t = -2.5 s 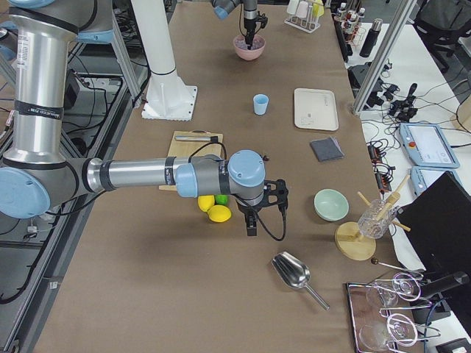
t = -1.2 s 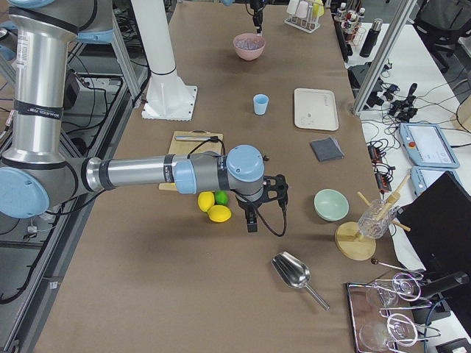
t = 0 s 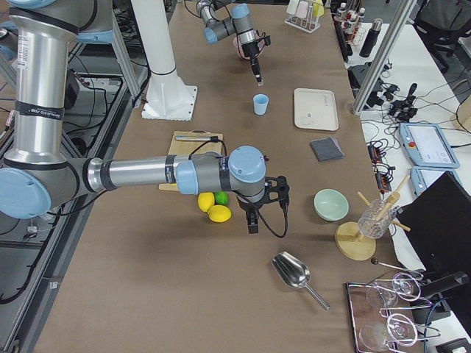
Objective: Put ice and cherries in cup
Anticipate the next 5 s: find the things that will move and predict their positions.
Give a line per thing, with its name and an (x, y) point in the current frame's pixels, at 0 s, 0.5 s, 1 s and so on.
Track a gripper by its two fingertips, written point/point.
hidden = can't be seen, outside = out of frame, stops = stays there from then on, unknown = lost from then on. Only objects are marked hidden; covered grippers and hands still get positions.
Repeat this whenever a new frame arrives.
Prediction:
clear ice cube: (261, 84) (262, 89) (264, 93) hidden hidden hidden hidden hidden hidden hidden hidden
robot's left gripper: (260, 83)/(259, 84) (265, 92)/(265, 93) (264, 94)/(264, 96) (263, 92)/(263, 96) (264, 74)/(263, 79) (275, 40)/(273, 47) (279, 27)/(277, 33) (278, 25)/(276, 32) stops
robot's right gripper: (252, 202)/(254, 228) (252, 202)/(254, 227) (252, 201)/(254, 227) (252, 201)/(254, 227) (255, 199)/(257, 224) (271, 173)/(276, 194) (271, 147)/(281, 165) (267, 139)/(275, 153) (263, 141)/(266, 153) (261, 145)/(262, 156) (262, 146)/(263, 157)

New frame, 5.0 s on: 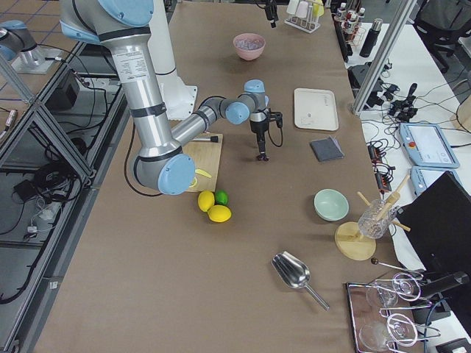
robot's right gripper: (262, 146)/(263, 157) (265, 149)/(267, 158) (268, 152)/(269, 156) (270, 153)/(270, 153) (271, 151)/(271, 151) (268, 152)/(268, 154) (268, 149)/(269, 158) (264, 150)/(265, 162) (261, 152)/(261, 163) (262, 156)/(263, 160) (263, 157)/(263, 161)

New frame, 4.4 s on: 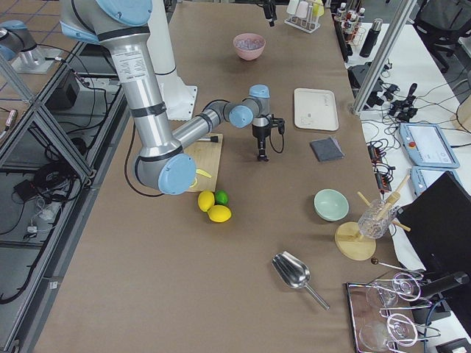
pair of dark cherries: (263, 157) (264, 157) (265, 155) (265, 130) (265, 106) (264, 95) (262, 92) (261, 93) (261, 96) hidden hidden
robot's left gripper: (274, 23)/(271, 29) (274, 23)/(271, 29) (274, 23)/(271, 29) (274, 22)/(272, 28) (275, 21)/(273, 28) (278, 18)/(275, 25) (278, 18)/(276, 25) (278, 18)/(276, 25) (279, 18)/(276, 25) (279, 17)/(276, 24) (280, 9)/(276, 17)
robot's right gripper: (262, 155)/(262, 160) (263, 157)/(263, 161) (265, 157)/(265, 157) (272, 139)/(272, 140) (271, 105)/(271, 106) (259, 93)/(260, 94) (261, 91)/(261, 91) (261, 95)/(261, 96) (261, 96)/(262, 98) (261, 86)/(262, 98) (260, 80)/(261, 94)

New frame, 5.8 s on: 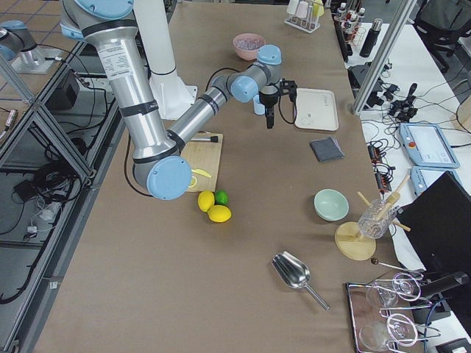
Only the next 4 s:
robot's right gripper: (268, 112)/(270, 128) (269, 143)/(272, 160) (253, 194)/(256, 216) (238, 225)/(239, 253) (242, 224)/(240, 252) (247, 219)/(244, 246) stops

